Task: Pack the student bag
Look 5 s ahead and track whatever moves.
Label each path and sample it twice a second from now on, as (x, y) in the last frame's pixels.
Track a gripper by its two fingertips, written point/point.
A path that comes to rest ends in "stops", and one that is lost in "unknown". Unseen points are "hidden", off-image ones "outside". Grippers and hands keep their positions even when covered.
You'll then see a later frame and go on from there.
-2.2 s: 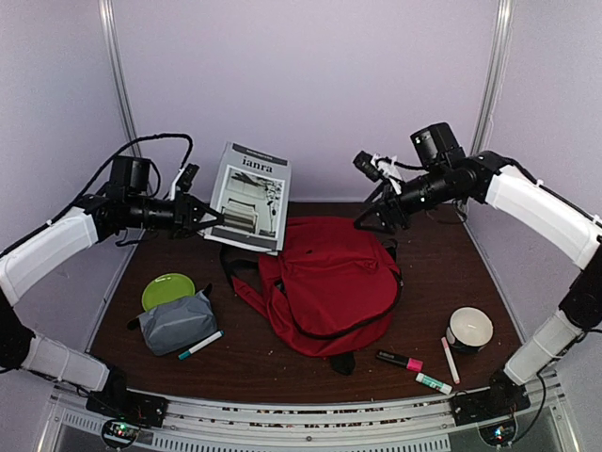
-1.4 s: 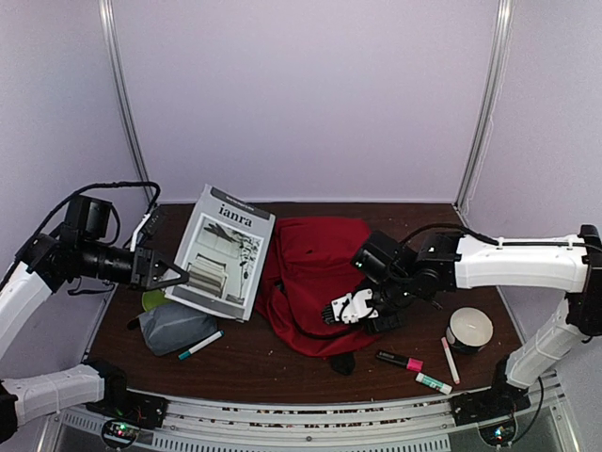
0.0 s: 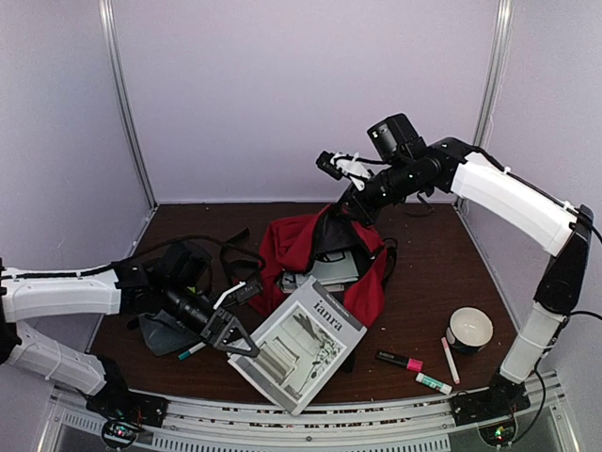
grey ianra magazine: (297, 346) (328, 313) (317, 300) (312, 278) (318, 263) hidden hidden hidden hidden hidden hidden
grey fabric pouch: (178, 323) (178, 323) (178, 323) (178, 323) (178, 323) (178, 323) (178, 323) (178, 323) (178, 323) (183, 322) (188, 311)
left gripper: (258, 354)/(259, 350) (295, 321)/(294, 317) (281, 305)/(280, 302) (279, 280)/(278, 277) (294, 262)/(293, 258) (279, 266)/(281, 261) (238, 281)/(245, 272) (197, 295)/(209, 283) (154, 318)/(167, 304) (154, 329)/(160, 319) (160, 311)/(161, 306)
right gripper: (342, 209)/(340, 204) (361, 231)/(359, 226) (363, 235)/(361, 230) (356, 239)/(355, 234) (351, 240)/(350, 235) (346, 253)/(345, 248) (339, 275)/(337, 271) (331, 298)/(329, 293) (336, 332)/(331, 315) (344, 342)/(335, 318) (339, 332)/(329, 304)

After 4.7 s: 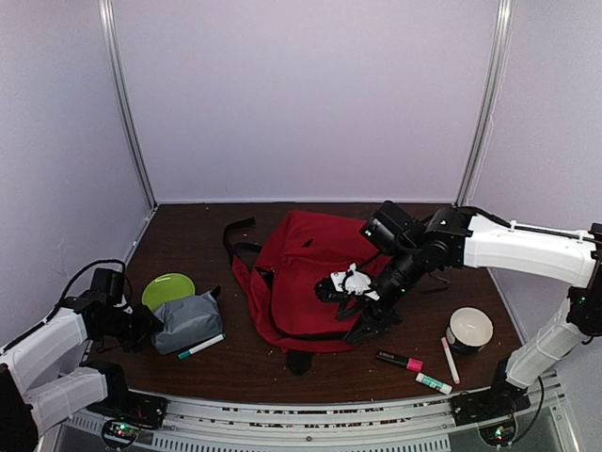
grey fabric pouch: (186, 322) (190, 305) (192, 284) (229, 284) (243, 278) (268, 235) (281, 207) (279, 204) (276, 214) (263, 239) (243, 278)
left gripper: (160, 331)/(163, 324) (160, 302)/(161, 297) (183, 271)/(183, 267) (216, 257)/(216, 253) (235, 244)/(235, 240) (253, 260)/(251, 249) (276, 255)/(271, 245) (280, 239)/(278, 235) (282, 244)/(279, 240) (268, 265)/(267, 261) (246, 302)/(245, 299)
right gripper: (346, 341)/(337, 316) (335, 328)/(325, 298) (304, 279)/(302, 243) (272, 273)/(270, 240) (255, 272)/(257, 246) (274, 225)/(276, 215) (283, 196)/(285, 193) (284, 194)/(286, 190) (295, 201)/(297, 195) (320, 248)/(324, 227) (338, 324)/(337, 305)

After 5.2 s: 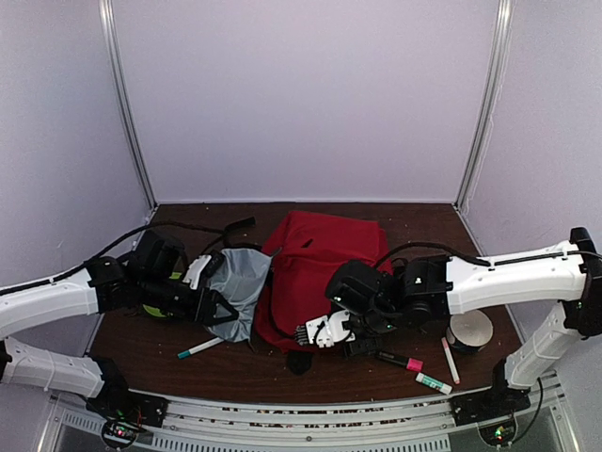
grey fabric pouch: (236, 293) (240, 319) (298, 324) (305, 299) (311, 278) (312, 284) (301, 295) (313, 297) (315, 297) (309, 296) (305, 295)
left gripper: (238, 316)/(237, 313) (238, 344)/(238, 340) (293, 347)/(293, 343) (309, 310)/(308, 306) (322, 280)/(320, 276) (323, 285)/(321, 280) (313, 293)/(309, 284) (314, 298)/(314, 284) (312, 303)/(311, 292) (295, 312)/(292, 303) (283, 312)/(280, 303)
right gripper: (340, 350)/(337, 337) (342, 273)/(340, 267) (344, 238)/(342, 233) (338, 254)/(336, 250) (332, 268)/(330, 263) (328, 263)/(326, 259) (327, 264)/(325, 259) (323, 273)/(321, 268) (331, 285)/(329, 279) (357, 299)/(357, 290) (381, 308)/(381, 298)

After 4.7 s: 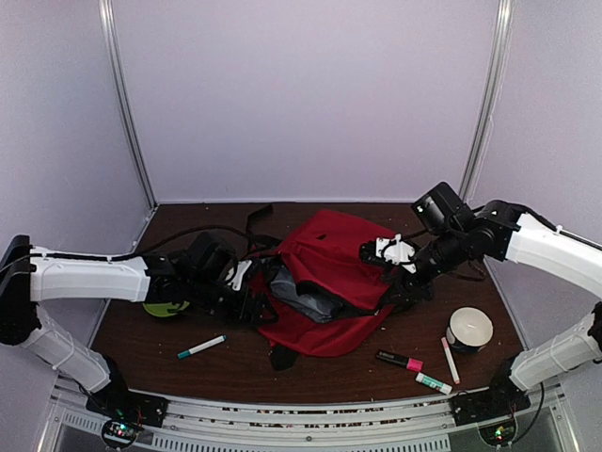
left gripper: (277, 319)/(273, 309) (289, 307)/(285, 298) (282, 311)/(282, 303) (275, 320)/(279, 312) (289, 328)/(293, 320) (309, 339)/(313, 331) (330, 350)/(332, 341) (328, 349)/(331, 341) (327, 329)/(329, 323) (322, 322)/(325, 317) (303, 324)/(307, 319)
right gripper: (381, 305)/(382, 293) (382, 311)/(381, 303) (381, 314)/(379, 308) (378, 314)/(376, 309) (379, 313)/(377, 308) (381, 312)/(379, 307) (383, 311)/(381, 306) (389, 320)/(385, 311) (391, 316)/(387, 306) (375, 301)/(374, 293) (369, 314)/(365, 306)

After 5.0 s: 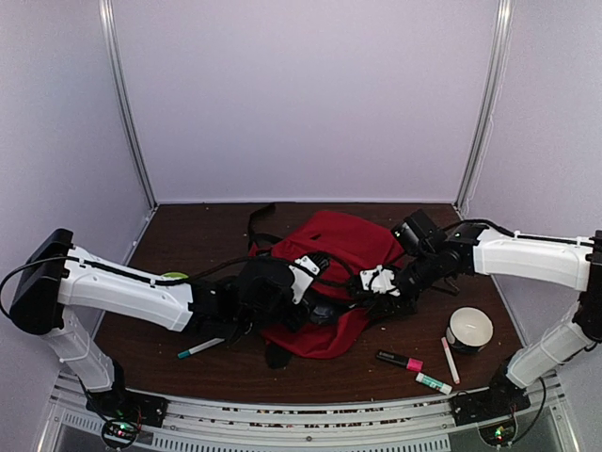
left gripper: (302, 324)/(306, 319) (301, 325)/(305, 320) (300, 325)/(304, 321) (299, 326)/(303, 321) (299, 326)/(302, 321) (298, 326)/(302, 321) (298, 326)/(301, 321) (297, 326)/(301, 321) (296, 326)/(300, 322) (293, 328)/(297, 323) (287, 332)/(291, 327)
right gripper: (369, 315)/(365, 307) (371, 317)/(367, 309) (369, 319)/(366, 311) (361, 320)/(360, 312) (346, 316)/(345, 310) (338, 314)/(337, 309) (340, 315)/(339, 310) (342, 315)/(341, 311) (339, 316)/(338, 311) (342, 313)/(340, 309) (357, 306)/(354, 302)

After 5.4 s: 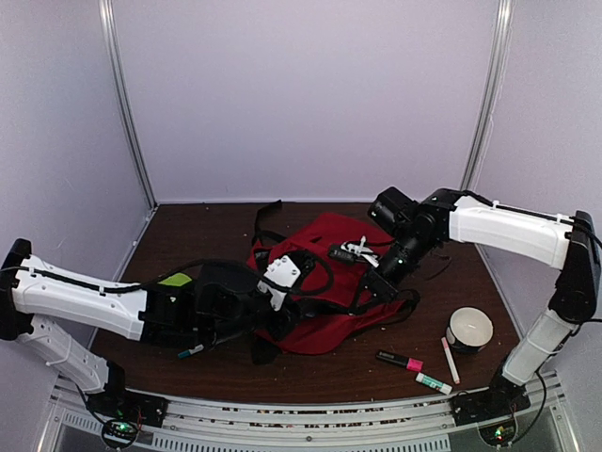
red backpack: (326, 282) (326, 282) (328, 284) (328, 285) (328, 286) (327, 286) (325, 286) (325, 285) (327, 284) (339, 285) (359, 287)
left gripper: (283, 334)/(287, 330) (300, 341)/(305, 335) (329, 340)/(335, 332) (340, 344)/(349, 335) (340, 344)/(346, 338) (330, 343)/(334, 339) (329, 314)/(332, 310) (329, 301)/(331, 296) (329, 301)/(330, 296) (326, 309)/(327, 304) (320, 324)/(322, 319)
right gripper: (368, 300)/(364, 297) (357, 292)/(356, 287) (379, 263)/(380, 258) (404, 251)/(406, 246) (408, 254)/(410, 249) (414, 293)/(417, 271) (382, 304)/(385, 292) (365, 305)/(367, 299) (359, 298)/(360, 294) (379, 295)/(380, 291) (421, 295)/(421, 290)

